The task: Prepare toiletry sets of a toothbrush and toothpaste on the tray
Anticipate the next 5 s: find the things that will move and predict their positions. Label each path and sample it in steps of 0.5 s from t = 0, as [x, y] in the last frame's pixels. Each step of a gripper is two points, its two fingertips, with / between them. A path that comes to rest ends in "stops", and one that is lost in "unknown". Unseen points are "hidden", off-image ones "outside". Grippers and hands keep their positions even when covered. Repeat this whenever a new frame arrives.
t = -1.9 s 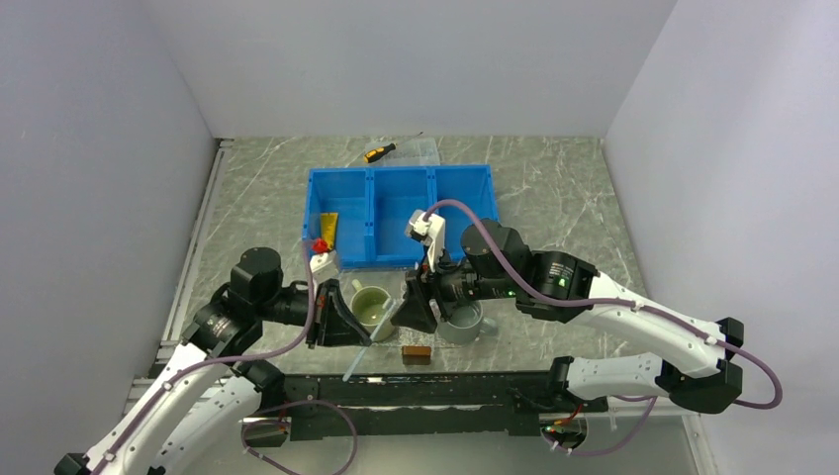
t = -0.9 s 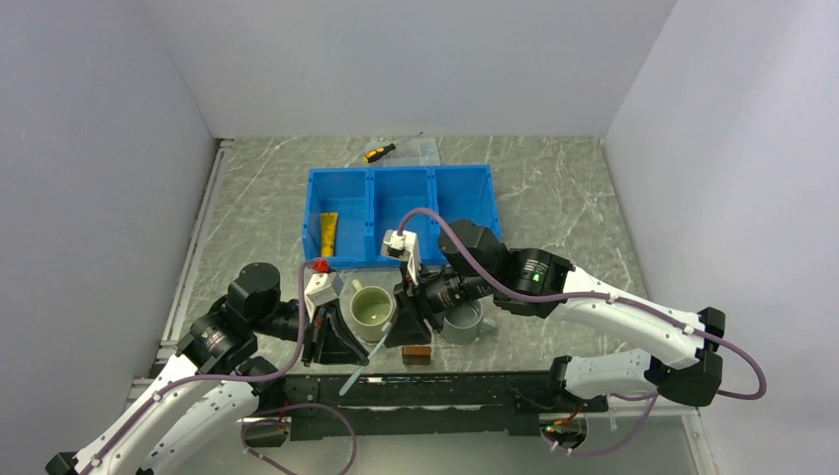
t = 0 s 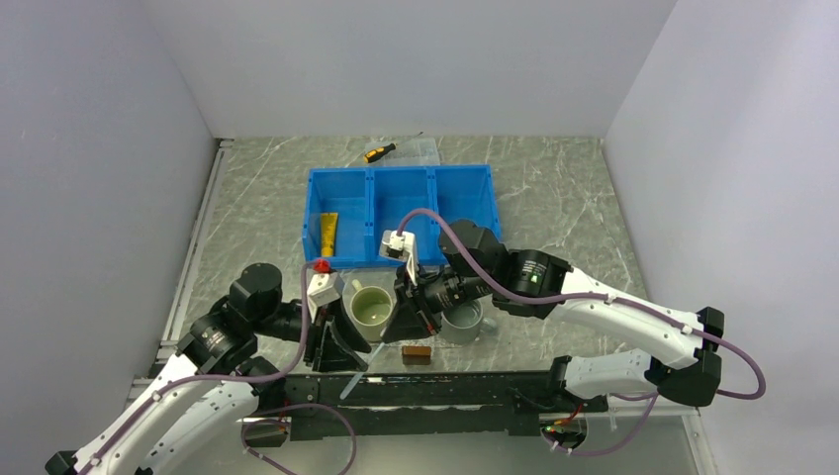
light blue toothbrush: [367, 362] [393, 347] hidden hidden hidden hidden [413, 312] stops
robot's left gripper: [370, 349]/[367, 366] [367, 331]/[370, 363] stops
robot's right gripper: [383, 337]/[384, 334] [408, 332]/[409, 329] [422, 317]/[425, 315] [414, 318]/[417, 315] [417, 312]/[420, 310] [421, 313]/[424, 311] [416, 311]/[419, 309] [414, 316]/[417, 314] [412, 311]/[415, 309] [412, 304]/[415, 302] [414, 301]/[417, 299]

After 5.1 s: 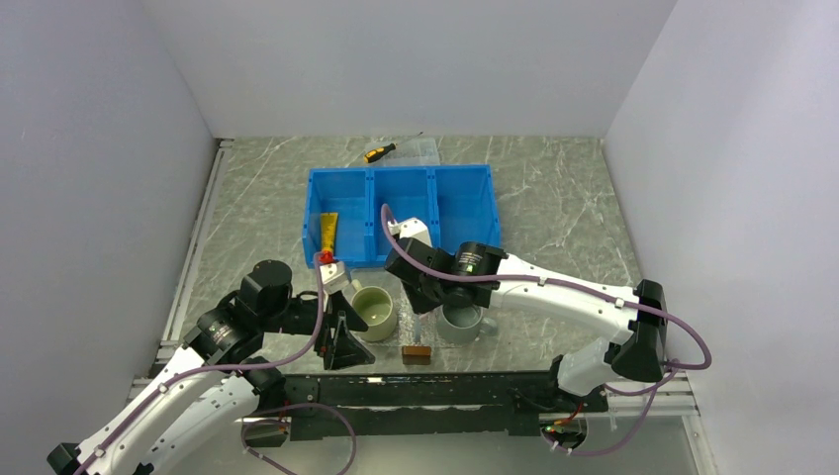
light blue toothbrush: [417, 314] [418, 314] [419, 314] [455, 348] [467, 359] [468, 360] [468, 360] hidden hidden hidden hidden
robot's right gripper: [414, 300]/[417, 299] [417, 296]/[421, 294] [416, 294]/[424, 291] [417, 292]/[425, 289] [427, 281]/[439, 277] [461, 306]/[475, 300] [462, 357]/[477, 348] [455, 368]/[476, 355] [456, 363]/[476, 354] stops

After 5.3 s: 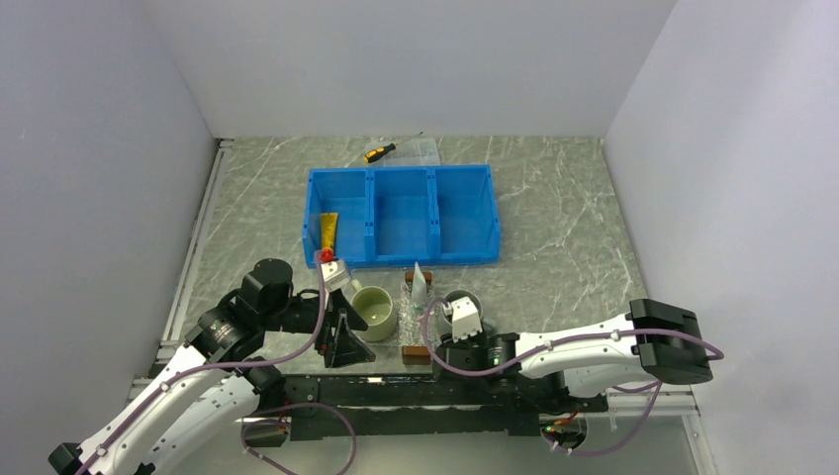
light blue toothbrush: hidden hidden hidden [460, 365] [466, 364] [451, 370] [421, 372] [404, 369] [400, 366] stops
robot's left gripper: [367, 326]/[374, 356] [367, 326]/[374, 356] [367, 326]/[374, 356] [366, 325]/[375, 353] [363, 319]/[376, 346] [377, 316]/[379, 347] [378, 323]/[369, 359] [372, 335]/[365, 361] [369, 339]/[364, 357] stops
robot's right gripper: [456, 359]/[472, 353] [457, 359]/[465, 355] [459, 364]/[462, 363] [461, 364]/[464, 362] [465, 363]/[468, 361] [454, 369]/[456, 366] [415, 379]/[416, 375] [403, 370]/[404, 366] stops

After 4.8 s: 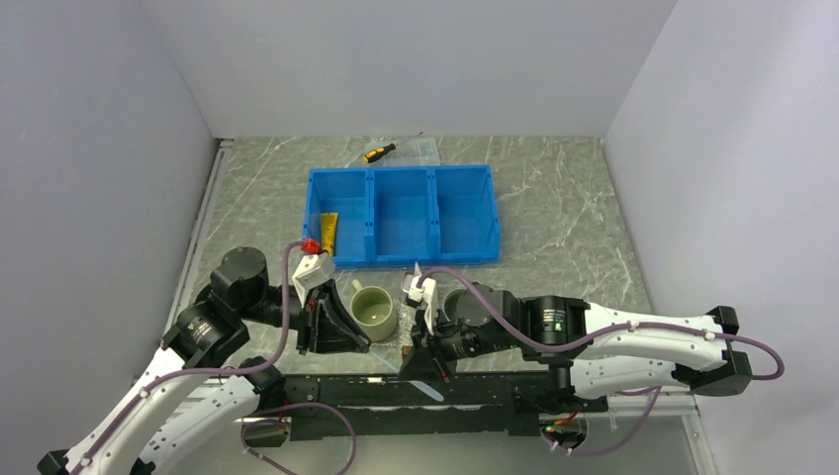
light blue toothbrush: [400, 370] [399, 355] [395, 332] hidden hidden hidden hidden hidden [414, 315] stops
robot's left gripper: [369, 343]/[368, 346] [371, 336]/[371, 337] [367, 301]/[367, 301] [381, 297]/[381, 297] [397, 305]/[397, 305] [410, 309]/[410, 309] [416, 308]/[416, 309] [418, 314]/[419, 314] stops
robot's right gripper: [399, 373]/[400, 369] [403, 372]/[410, 355] [444, 340]/[460, 320] [448, 343]/[466, 325] [455, 341]/[475, 325] [457, 343]/[477, 328] stops

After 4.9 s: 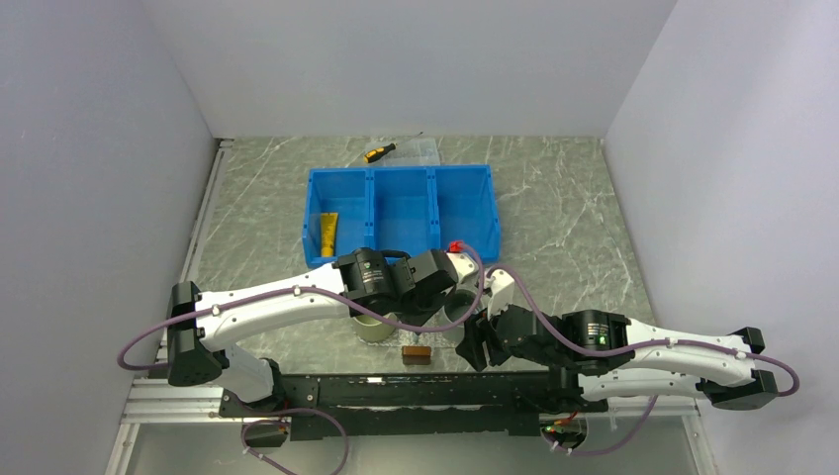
robot's left gripper: [422, 318]/[423, 318] [422, 316]/[423, 317] [420, 312]/[423, 316] [410, 314]/[415, 321] [408, 310]/[415, 318] [406, 306]/[414, 315] [408, 298]/[416, 307] [410, 294]/[417, 303] [411, 290]/[417, 298] [413, 287]/[420, 294] [413, 284]/[421, 292]

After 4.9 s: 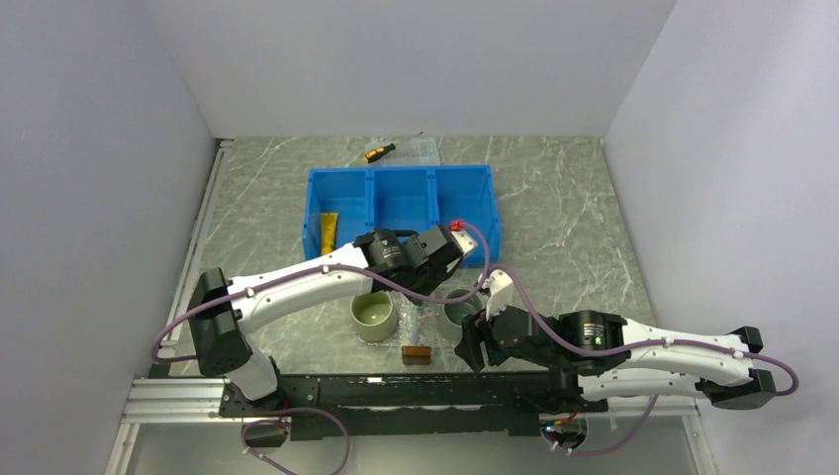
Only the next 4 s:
robot's left gripper: [414, 284]/[421, 292] [412, 282]/[421, 293] [410, 280]/[422, 293] [402, 262]/[422, 282] [369, 239]/[403, 265] [332, 243]/[372, 268] [297, 256]/[340, 273] [261, 271]/[306, 278] [251, 280]/[297, 283]
robot's right gripper: [457, 348]/[479, 333] [456, 349]/[478, 333] [456, 348]/[478, 333] [455, 349]/[478, 333] [450, 331]/[480, 314] [457, 302]/[495, 288] [482, 261]/[524, 257] [506, 254]/[548, 259] [517, 257]/[558, 266]

